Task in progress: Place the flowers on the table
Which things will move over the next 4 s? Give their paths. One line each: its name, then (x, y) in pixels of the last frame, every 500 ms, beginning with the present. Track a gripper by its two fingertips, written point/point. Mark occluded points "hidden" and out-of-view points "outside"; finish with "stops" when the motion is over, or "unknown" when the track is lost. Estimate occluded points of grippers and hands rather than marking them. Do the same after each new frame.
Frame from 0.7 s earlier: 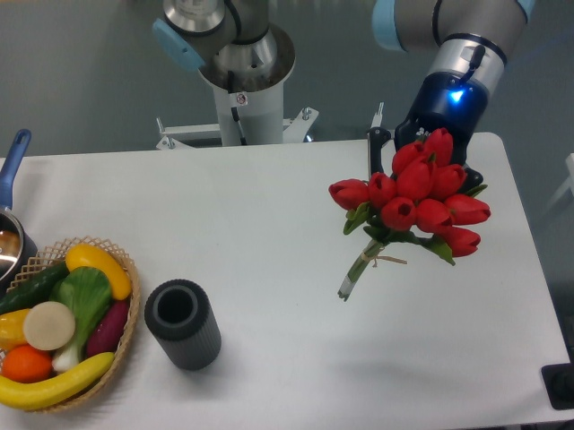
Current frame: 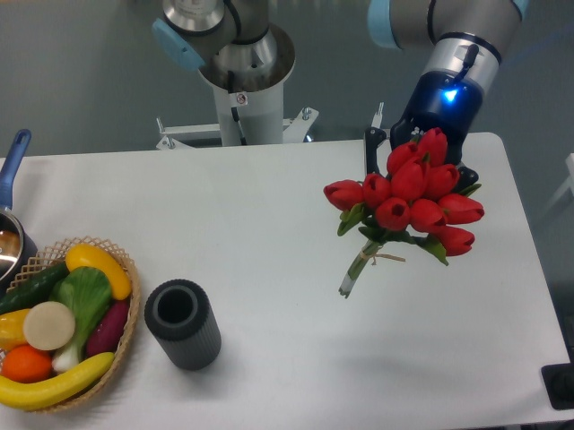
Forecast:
red tulip bouquet: (406, 204) (397, 216) (390, 233) (385, 253) (380, 273) (376, 291) (375, 299) stops
gripper: (397, 234)/(370, 221) (414, 228)/(387, 220) (392, 241)/(367, 237) (382, 249)/(362, 244) (398, 264)/(382, 257) (389, 278)/(373, 269) (405, 279)/(363, 258) (407, 247)/(359, 230) (435, 198)/(386, 175)

